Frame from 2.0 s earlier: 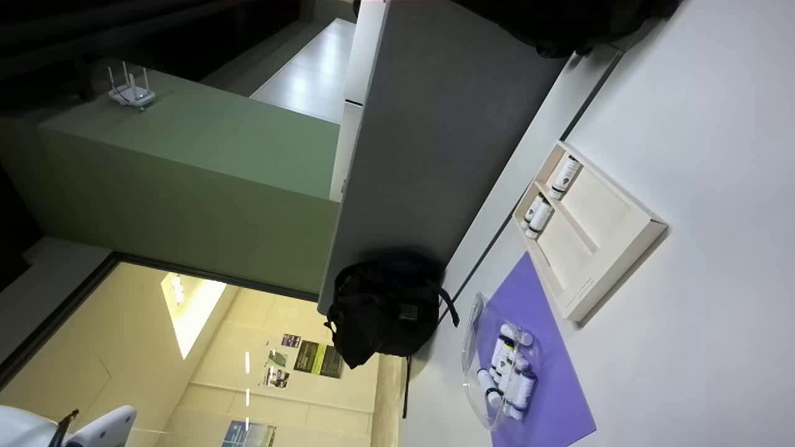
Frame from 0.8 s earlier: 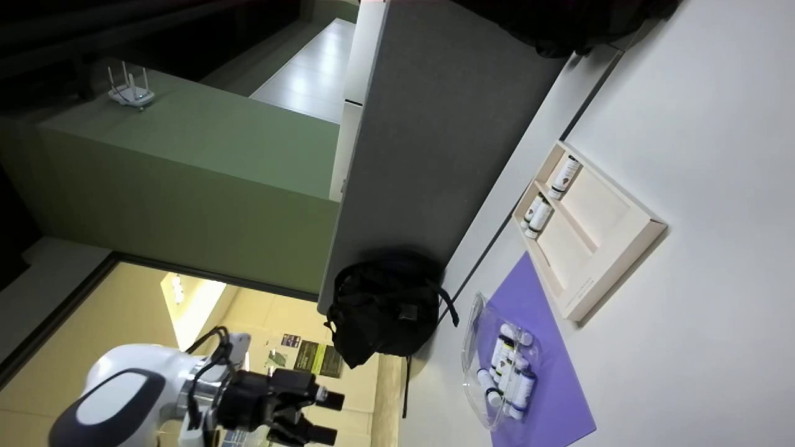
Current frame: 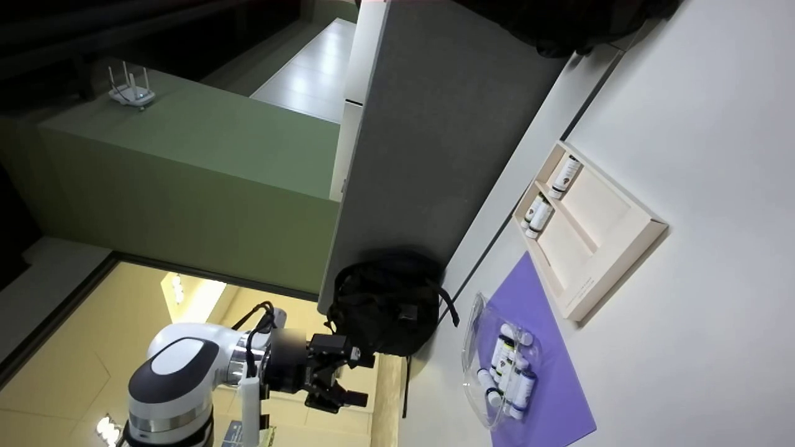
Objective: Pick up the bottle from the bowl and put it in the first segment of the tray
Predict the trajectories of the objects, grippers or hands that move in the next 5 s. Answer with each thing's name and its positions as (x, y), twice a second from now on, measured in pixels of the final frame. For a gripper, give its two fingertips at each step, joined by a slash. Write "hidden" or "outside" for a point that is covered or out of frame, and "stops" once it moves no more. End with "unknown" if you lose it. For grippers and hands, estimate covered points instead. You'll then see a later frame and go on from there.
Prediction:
gripper: (374, 361)/(367, 398) (424, 313)/(417, 350) (468, 353)/(457, 389) (478, 363)/(466, 399) (473, 362)/(457, 394) (486, 354)/(470, 386) (502, 366)/(485, 398) (509, 370)/(498, 393) (490, 360)/(487, 366) (482, 362)/(473, 372) (493, 377)/(475, 378)

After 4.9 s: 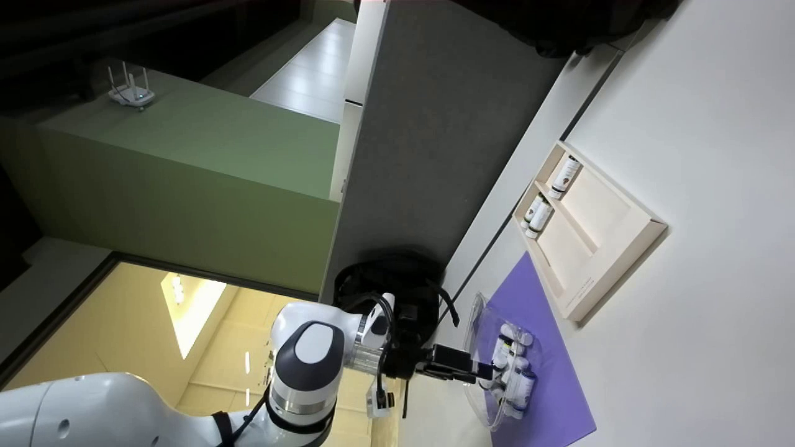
small white bottle with dark cap: (493, 381) (493, 381) (494, 381) (495, 379) (496, 378) (492, 367) (483, 349) (475, 331) (472, 316) (470, 300) (474, 273)
gripper: (490, 371)/(474, 377) (494, 381)/(475, 378) (498, 380)/(476, 368) (506, 388)/(488, 370) (502, 375)/(486, 360) (507, 380)/(495, 370) (516, 370)/(506, 368) (488, 332)/(484, 342) (477, 319)/(474, 331) (475, 294)/(473, 310) (480, 232)/(480, 250)

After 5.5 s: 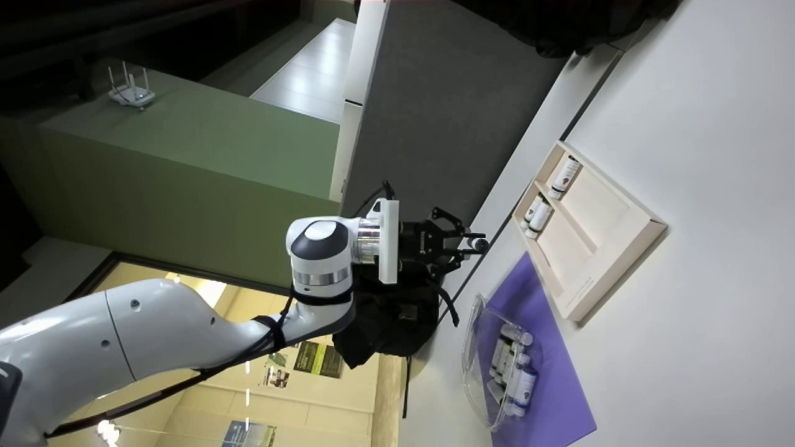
small white bottle with dark cap: (478, 243) (489, 217) (493, 207) (506, 209) (528, 214) (541, 221) (543, 226) (548, 230) stops
gripper: (483, 235)/(482, 253) (494, 211)/(497, 228) (499, 200)/(502, 216) (507, 206)/(510, 221) (531, 211)/(537, 224) (545, 217)/(550, 230) (543, 221)/(548, 235) (547, 222)/(553, 239) (528, 225)/(535, 250) (530, 238)/(531, 248) (556, 236)/(556, 242)

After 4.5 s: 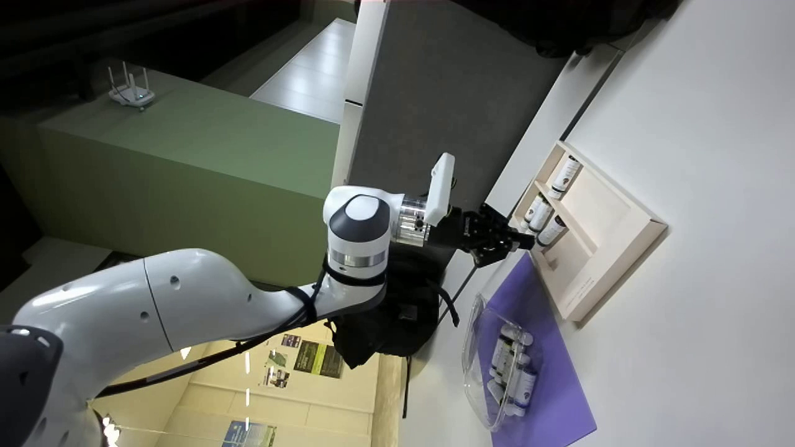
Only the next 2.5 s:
small white bottle with dark cap: (550, 231) (550, 230) (547, 227) (542, 224) stops
gripper: (531, 238)/(532, 247) (558, 236)/(558, 242) (561, 237)/(561, 243) (551, 220)/(551, 226) (542, 203)/(542, 209) (538, 199)/(539, 205)

